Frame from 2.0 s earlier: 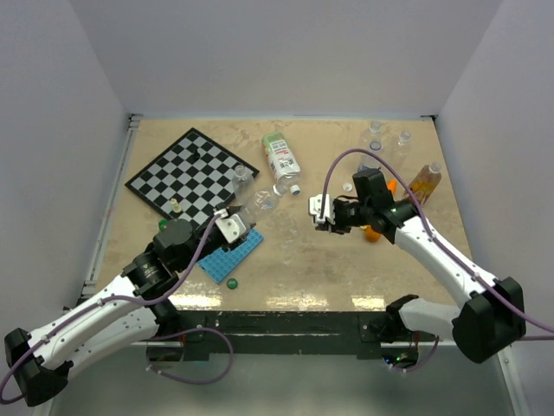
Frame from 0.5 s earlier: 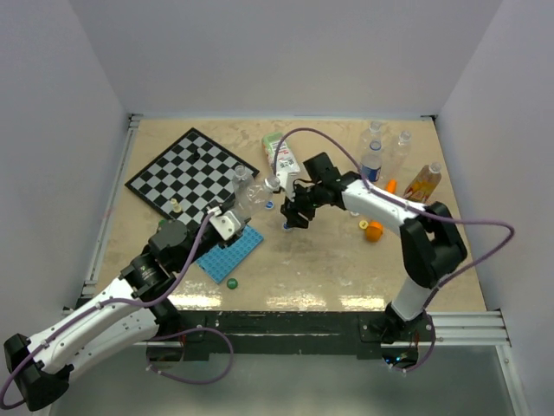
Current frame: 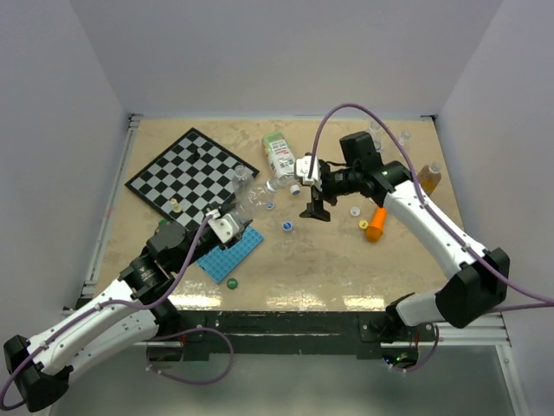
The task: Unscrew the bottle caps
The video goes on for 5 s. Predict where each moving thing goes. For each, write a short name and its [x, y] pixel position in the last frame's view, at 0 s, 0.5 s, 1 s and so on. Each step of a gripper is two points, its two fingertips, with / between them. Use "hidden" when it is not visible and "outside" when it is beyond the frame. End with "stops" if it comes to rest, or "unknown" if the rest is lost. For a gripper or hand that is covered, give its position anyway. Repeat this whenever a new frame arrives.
clear plastic bottle: [255, 201] [256, 202] [260, 204] [263, 209] [266, 213] [268, 213] [271, 204] [274, 194] [271, 195] [271, 201] [272, 204]
robot's left gripper: [241, 203]/[252, 218] [242, 204]/[252, 220] [245, 207]/[255, 222] [250, 209]/[259, 225] [255, 213]/[264, 230] [257, 216]/[265, 232] [232, 196]/[256, 224] [200, 186]/[233, 204] [196, 184]/[229, 202] stops
robot's right gripper: [300, 215]/[299, 182] [300, 205]/[302, 169] [298, 224]/[292, 185] [287, 225]/[277, 189] [280, 230]/[267, 197] [271, 223]/[266, 208] [284, 202]/[282, 187] [286, 191]/[287, 177] [276, 193]/[279, 180] [272, 200]/[275, 188] [273, 205]/[276, 193]

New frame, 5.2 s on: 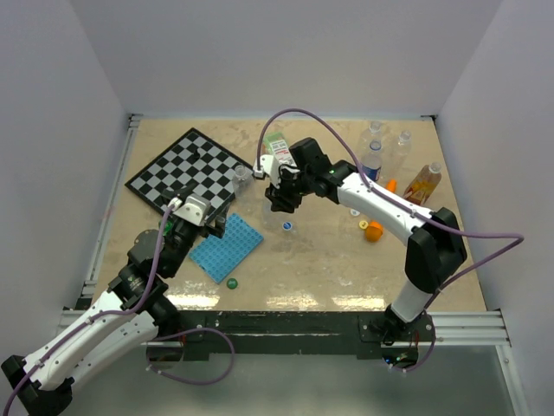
robot's right gripper: [273, 208]/[275, 196] [269, 209]/[273, 191] [266, 209]/[272, 186] [267, 210]/[273, 185] [275, 199]/[280, 170] [298, 190]/[306, 161] [309, 191]/[318, 161] stops

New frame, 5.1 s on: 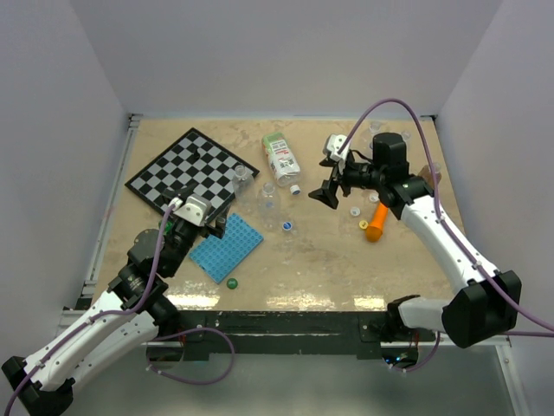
bottle with green and white label: [281, 160] [281, 160] [281, 160] [281, 160] [281, 160] [281, 160] [281, 160] [281, 160] [281, 160] [281, 158] [293, 145]
robot's right gripper: [310, 194]/[320, 164] [308, 195]/[318, 168] [306, 196]/[318, 173] [295, 189]/[311, 171] [289, 193]/[307, 177] [290, 188]/[310, 173] [290, 187]/[310, 173] [290, 186]/[309, 174] [293, 192]/[305, 185] [296, 190]/[303, 186] [303, 157]/[311, 150]

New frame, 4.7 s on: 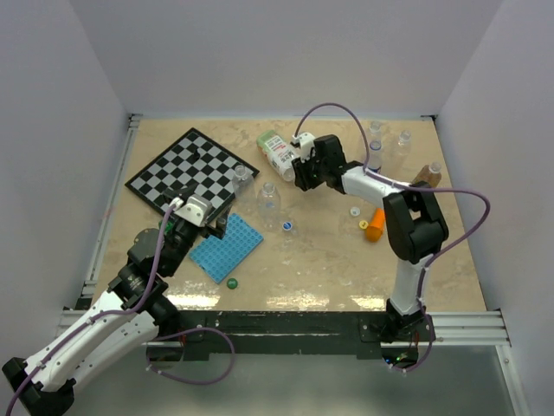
bottle with green and white label: [280, 157] [302, 136] [315, 152] [311, 230] [298, 256] [284, 280] [273, 296] [269, 285] [268, 280] [269, 271] [271, 254]
robot's left gripper: [198, 184]/[230, 203] [198, 184]/[231, 203] [205, 182]/[237, 204] [219, 183]/[243, 212] [247, 208]/[263, 235] [250, 227]/[264, 253] [261, 255]/[268, 278] [271, 276]/[275, 293] [273, 281]/[277, 294] [273, 271]/[278, 288] [273, 245]/[277, 269]
robot's right gripper: [297, 182]/[305, 178] [315, 146]/[324, 138] [364, 181]/[372, 168] [358, 239]/[358, 225] [345, 251]/[342, 239] [325, 262]/[319, 251] [313, 272]/[306, 262] [308, 262]/[302, 251] [311, 263]/[305, 253] [320, 263]/[311, 234] [336, 251]/[334, 213]

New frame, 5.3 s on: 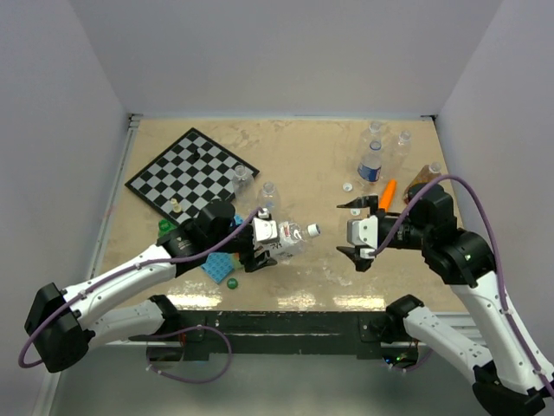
bottle with green and white label: [272, 245] [264, 240] stops
robot's left gripper: [273, 236]/[277, 262] [262, 232]/[268, 257] [258, 228]/[265, 253] stops
robot's right gripper: [337, 245]/[337, 206] [322, 242]/[319, 206] [317, 238]/[315, 201] [315, 232]/[314, 195] [316, 231]/[316, 194] [315, 233]/[316, 196] [311, 229]/[313, 195] [302, 231]/[303, 207] [297, 226]/[297, 218] [298, 228]/[297, 220] [299, 232]/[297, 222]

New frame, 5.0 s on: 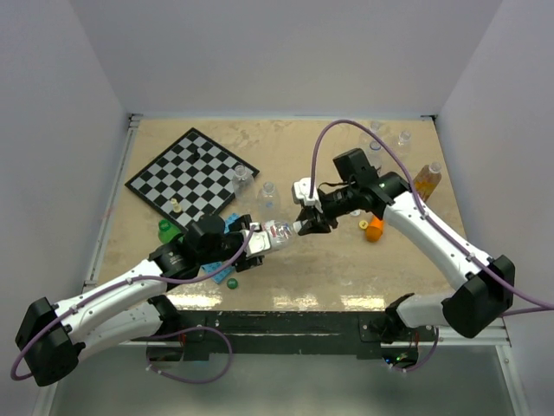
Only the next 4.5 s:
robot's right gripper: [299, 232]/[297, 223] [305, 225]/[301, 215] [309, 229]/[303, 205] [319, 229]/[321, 195] [312, 229]/[317, 201] [310, 231]/[314, 205] [310, 232]/[313, 205] [309, 231]/[311, 205] [304, 232]/[304, 216] [301, 228]/[301, 218]

